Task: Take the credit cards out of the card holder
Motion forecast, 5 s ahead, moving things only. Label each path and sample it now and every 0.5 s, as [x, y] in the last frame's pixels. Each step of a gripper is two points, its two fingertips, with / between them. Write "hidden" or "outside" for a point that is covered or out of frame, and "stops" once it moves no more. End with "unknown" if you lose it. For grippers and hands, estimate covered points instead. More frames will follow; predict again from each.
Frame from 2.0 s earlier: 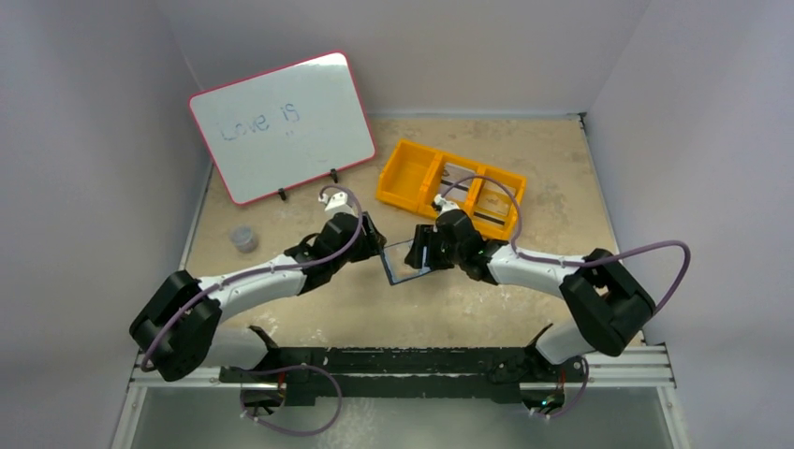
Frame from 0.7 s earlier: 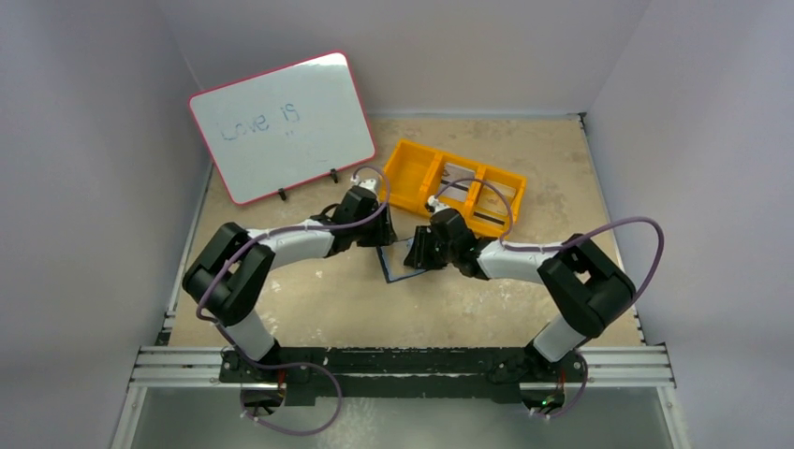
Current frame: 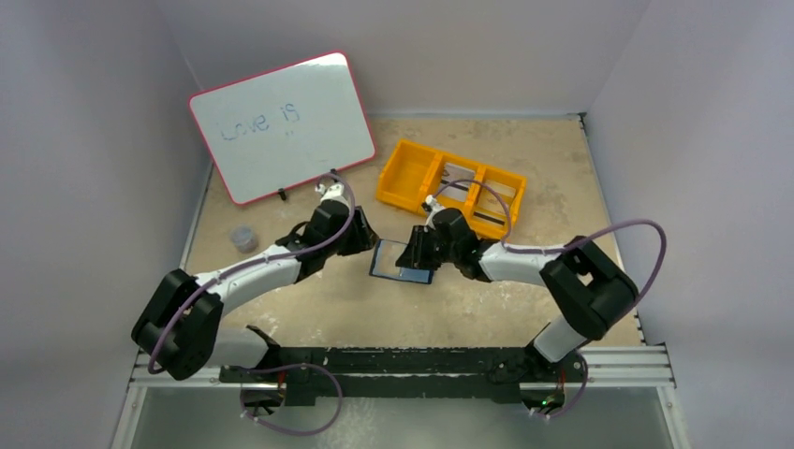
left gripper: [377, 238]/[371, 249] [372, 241]/[364, 253] [378, 255]/[370, 265] [377, 256]/[369, 265] [376, 256]/[369, 265] [375, 254]/[368, 263] [375, 254]/[368, 263] [376, 254]/[369, 263] [381, 257]/[373, 267] [388, 261]/[377, 271] [391, 262]/[379, 272]
right gripper: [396, 263]/[408, 268] [391, 238]/[404, 243] [386, 239]/[401, 244] [388, 244]/[403, 248] [390, 248]/[405, 252] [398, 249]/[411, 254] [394, 266]/[403, 270] [393, 263]/[401, 267] [395, 260]/[402, 263] stops

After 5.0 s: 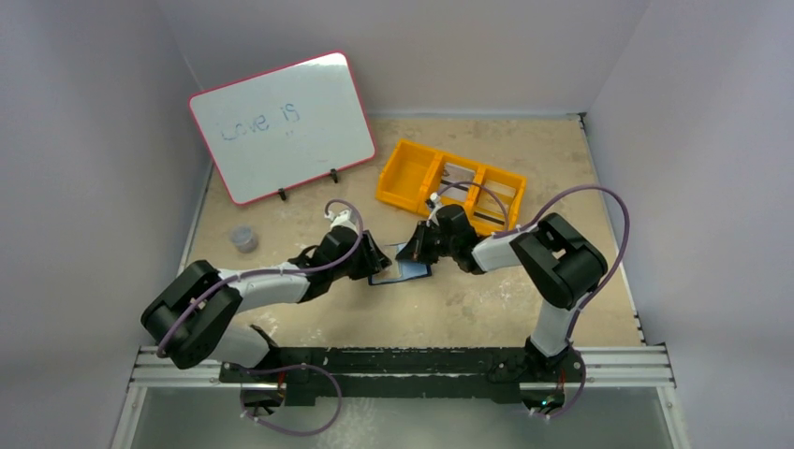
gold credit card with black stripe: [386, 264] [396, 264] [413, 266] [427, 268] [427, 267] [428, 265] [423, 260] [421, 258] [423, 256] [420, 256] [415, 257]
left gripper: [391, 262]/[380, 272] [406, 251]/[396, 261] [421, 254]/[409, 264] [432, 256]/[418, 266] [422, 252]/[411, 263] [422, 259]/[410, 269] [420, 261]/[410, 271] [418, 260]/[408, 271] [417, 257]/[408, 268] [412, 257]/[407, 264] [410, 258]/[405, 264]
right gripper: [397, 257]/[403, 259] [407, 257]/[413, 260] [427, 255]/[433, 262] [442, 255]/[448, 264] [431, 262]/[441, 269] [429, 262]/[439, 269] [430, 256]/[438, 264] [431, 253]/[438, 262] [429, 252]/[438, 261] [426, 253]/[434, 260] [422, 253]/[431, 259]

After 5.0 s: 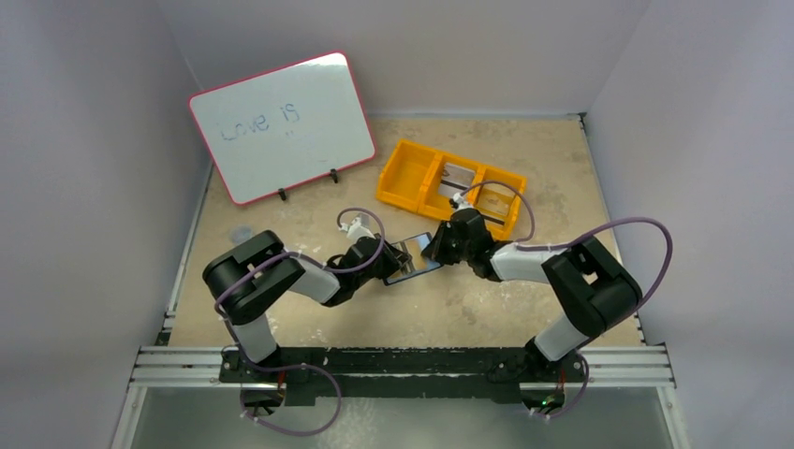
gold credit card with black stripe: [414, 257] [410, 258] [406, 260] [404, 260] [399, 262] [385, 263] [377, 247] [384, 229] [402, 223] [415, 208] [430, 185]
left gripper: [409, 258]/[404, 264] [405, 259]/[401, 265] [402, 261]/[398, 267] [397, 264]/[393, 269] [392, 266]/[388, 271] [378, 265]/[376, 270] [371, 251]/[369, 256] [379, 233]/[377, 238] [396, 228]/[393, 233] [397, 226]/[389, 237] [394, 224]/[377, 245]
right gripper: [422, 253]/[431, 259] [419, 254]/[427, 260] [416, 255]/[425, 261] [416, 256]/[424, 262] [416, 256]/[424, 262] [419, 257]/[427, 263] [416, 238]/[429, 249] [412, 224]/[422, 232] [412, 223]/[417, 228] [420, 207]/[423, 211] [433, 184]/[435, 188]

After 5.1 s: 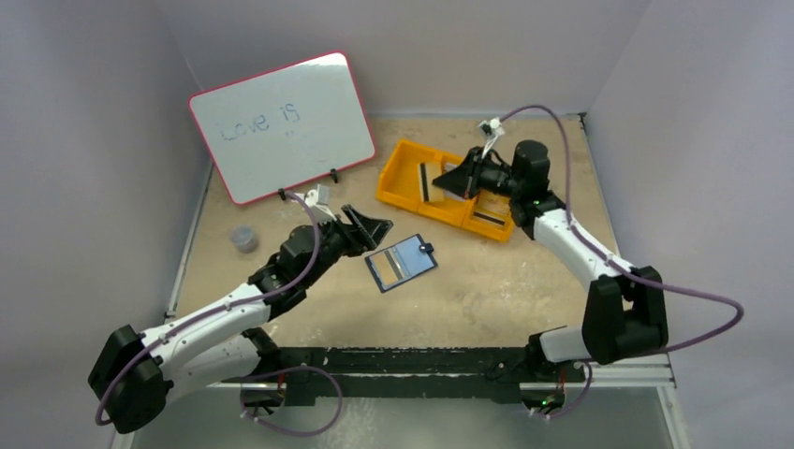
gold credit card with black stripe: [432, 182] [493, 190] [499, 198] [499, 202] [495, 206] [495, 206] [494, 207] [494, 207] hidden [494, 207] [494, 207]
left gripper: [393, 223]/[376, 246] [391, 229]/[376, 249] [384, 228]/[371, 250] [377, 228]/[362, 252] [368, 222]/[355, 248] [365, 223]/[352, 249] [362, 223]/[350, 249] [360, 224]/[352, 247] [352, 230]/[347, 251] [343, 238]/[339, 256] [333, 242]/[330, 260]
right gripper: [434, 181]/[437, 185] [496, 189]/[501, 192] [502, 194]/[507, 198] [499, 196]/[504, 200] [496, 196]/[502, 200] [494, 195]/[501, 199] [489, 191]/[500, 198] [476, 174]/[491, 194] [446, 201]/[464, 221] [400, 248]/[412, 262] [368, 262]/[382, 288]

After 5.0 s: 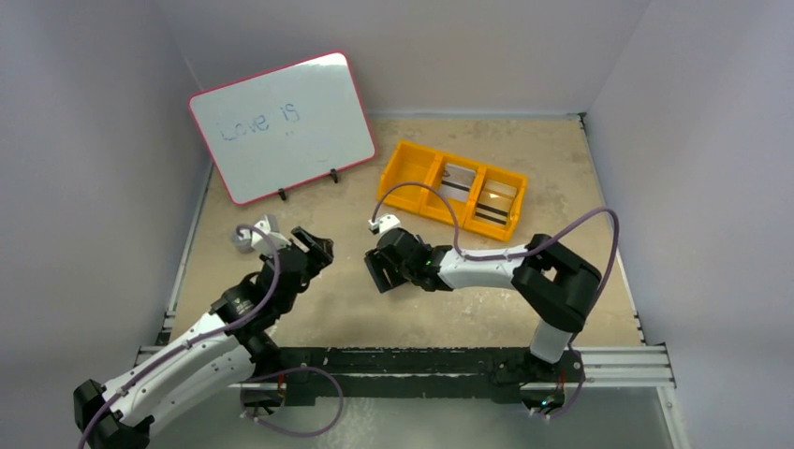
left gripper: [333, 242]/[330, 260] [334, 243]/[331, 260] [364, 249]/[358, 264] [377, 265]/[369, 276] [380, 268]/[373, 278] [377, 266]/[372, 278] [381, 265]/[374, 276] [381, 263]/[375, 274] [374, 258]/[369, 270] [351, 245]/[351, 260] [340, 246]/[341, 260]
right gripper: [368, 262]/[382, 288] [376, 260]/[385, 280] [386, 265]/[392, 278] [394, 265]/[404, 272] [390, 266]/[401, 274] [398, 264]/[407, 272] [398, 265]/[407, 272] [400, 265]/[410, 271] [397, 260]/[408, 266] [388, 252]/[400, 257] [380, 264]/[392, 268]

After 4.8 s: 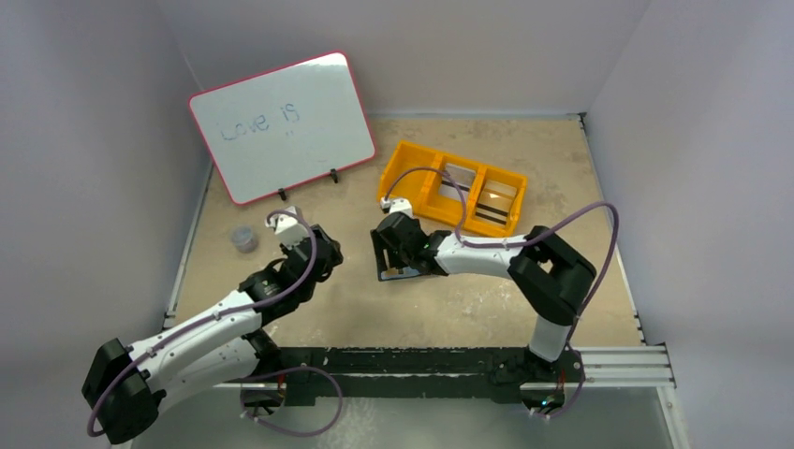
left gripper: [340, 246]/[341, 260] [340, 246]/[341, 260] [352, 249]/[351, 264] [342, 241]/[342, 258] [344, 241]/[343, 258] [370, 243]/[365, 259] [383, 245]/[376, 259] [383, 248]/[376, 262] [384, 251]/[377, 263] stops
right gripper: [378, 267]/[392, 269] [383, 258]/[391, 267] [380, 262]/[387, 270] [370, 262]/[382, 275] [371, 259]/[380, 273] [378, 258]/[391, 268] [382, 258]/[397, 267] [385, 258]/[399, 267] [391, 257]/[404, 264] [398, 254]/[409, 260] [401, 254]/[411, 260]

